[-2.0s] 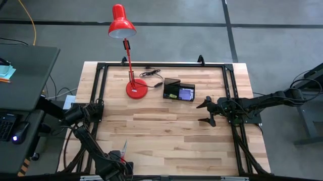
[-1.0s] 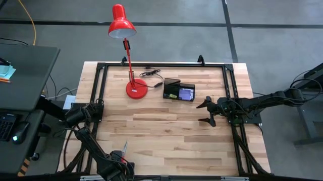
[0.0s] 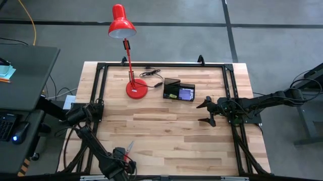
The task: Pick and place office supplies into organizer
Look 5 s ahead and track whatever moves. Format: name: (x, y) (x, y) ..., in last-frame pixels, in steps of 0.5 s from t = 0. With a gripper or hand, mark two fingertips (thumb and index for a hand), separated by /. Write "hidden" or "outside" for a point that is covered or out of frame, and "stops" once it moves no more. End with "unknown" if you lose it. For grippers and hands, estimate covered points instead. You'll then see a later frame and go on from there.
red-handled scissors: (126, 156) (131, 145) (133, 135) (144, 121) (150, 103) (154, 82) (157, 71) (160, 69) (162, 73) (164, 77) (166, 80)
robot's left gripper: (120, 164)/(120, 164) (124, 153)/(124, 153) (123, 142)/(123, 142) (135, 127)/(135, 127) (146, 109)/(146, 109) (152, 87)/(152, 87) (150, 70)/(150, 70) (154, 64)/(154, 64) (156, 67)/(156, 67) (158, 73)/(158, 73) (165, 77)/(165, 77)

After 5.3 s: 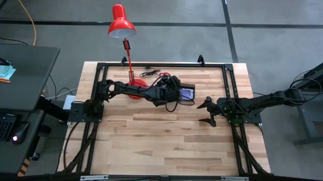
robot's left gripper: (165, 77)/(165, 77) (171, 84)/(169, 85) (167, 71)/(164, 76) (168, 96)/(169, 104) (174, 126)/(174, 135) (163, 130)/(162, 138) (153, 128)/(152, 136) (145, 123)/(143, 131) (140, 120)/(139, 127) (139, 114)/(138, 122) (134, 109)/(133, 117)
robot's right gripper: (198, 120)/(197, 109) (198, 120)/(197, 109) (198, 120)/(197, 109) (198, 120)/(197, 109) (198, 120)/(197, 109) (198, 120)/(197, 109) (198, 120)/(197, 109) (195, 115)/(194, 104) (197, 113)/(196, 101) (203, 108)/(202, 96) (206, 106)/(205, 93)

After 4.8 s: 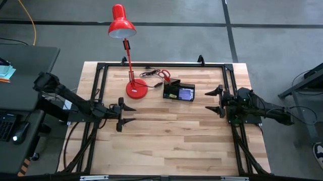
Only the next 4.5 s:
human hand: outside outside outside outside outside outside outside (0, 153)/(4, 142) (7, 139)/(15, 129) (9, 139)/(18, 129)
robot's left gripper: (136, 111)/(136, 119) (130, 106)/(130, 114) stops
robot's right gripper: (205, 107)/(204, 95) (206, 103)/(206, 91) (206, 100)/(207, 88) stops

